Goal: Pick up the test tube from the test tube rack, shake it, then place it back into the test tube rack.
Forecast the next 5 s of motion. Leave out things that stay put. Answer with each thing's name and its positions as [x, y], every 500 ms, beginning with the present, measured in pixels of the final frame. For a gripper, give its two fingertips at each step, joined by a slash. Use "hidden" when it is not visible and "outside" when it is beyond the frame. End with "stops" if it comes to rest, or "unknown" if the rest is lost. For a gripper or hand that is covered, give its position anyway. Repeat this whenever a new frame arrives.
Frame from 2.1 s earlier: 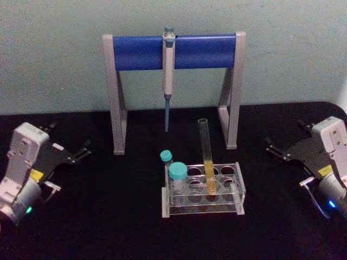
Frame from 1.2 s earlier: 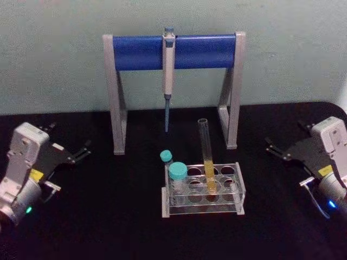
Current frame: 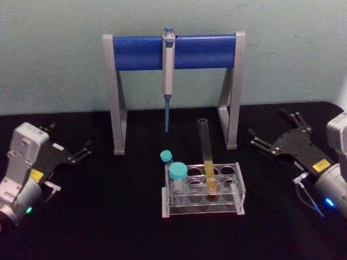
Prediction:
robot's right gripper: [252, 129]/[283, 110] [222, 134]/[249, 112] [202, 139]/[226, 118] [196, 144]/[219, 123] [194, 145]/[218, 125] [194, 147]/[217, 127] [194, 147]/[217, 127] [197, 143]/[213, 130] [204, 139]/[209, 134] [204, 139]/[209, 134] [205, 136]/[210, 131]

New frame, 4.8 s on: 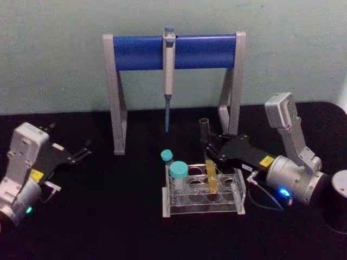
glass test tube with yellow liquid: [209, 157] [213, 144] [227, 122] [239, 118] [238, 117] [242, 116] [247, 115] [250, 115] [251, 118] [252, 121] [250, 121]
robot's right gripper: [204, 139]/[209, 134] [208, 127]/[214, 122] [229, 103]/[236, 99] [239, 102]/[246, 97] [233, 101]/[239, 96] [222, 112]/[227, 106] [251, 114]/[256, 108] [245, 98]/[252, 93] [222, 104]/[228, 98] [232, 120]/[237, 114] [252, 103]/[259, 98]

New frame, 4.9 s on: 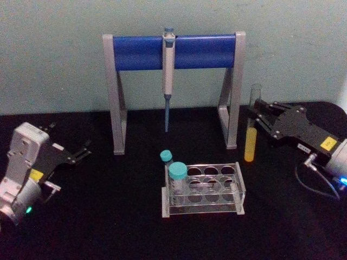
glass test tube with yellow liquid: [252, 123] [242, 113] [229, 125] [233, 120] [235, 117] [226, 124] [218, 131] [214, 137] [212, 142] [210, 147] [209, 151]
robot's right gripper: [251, 108]/[257, 103] [240, 97]/[246, 92] [230, 110]/[235, 104] [247, 100]/[253, 95] [233, 101]/[239, 96] [224, 109]/[229, 103] [217, 115]/[222, 110] [213, 120]/[218, 115] [210, 126]/[215, 120] [208, 131]/[213, 125] [206, 136]/[210, 130]

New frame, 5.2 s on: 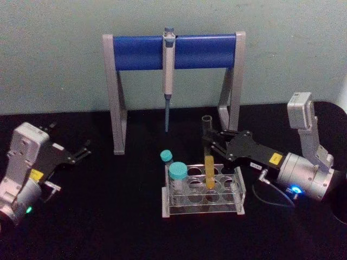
robot's right gripper: [205, 137]/[210, 131] [204, 140]/[208, 134] [203, 142]/[207, 136] [203, 143]/[207, 138] [203, 143]/[207, 138] [198, 147]/[209, 133] [195, 152]/[214, 129] [197, 148]/[216, 124] [235, 108]/[265, 91] [251, 138]/[282, 129] [252, 142]/[282, 133]

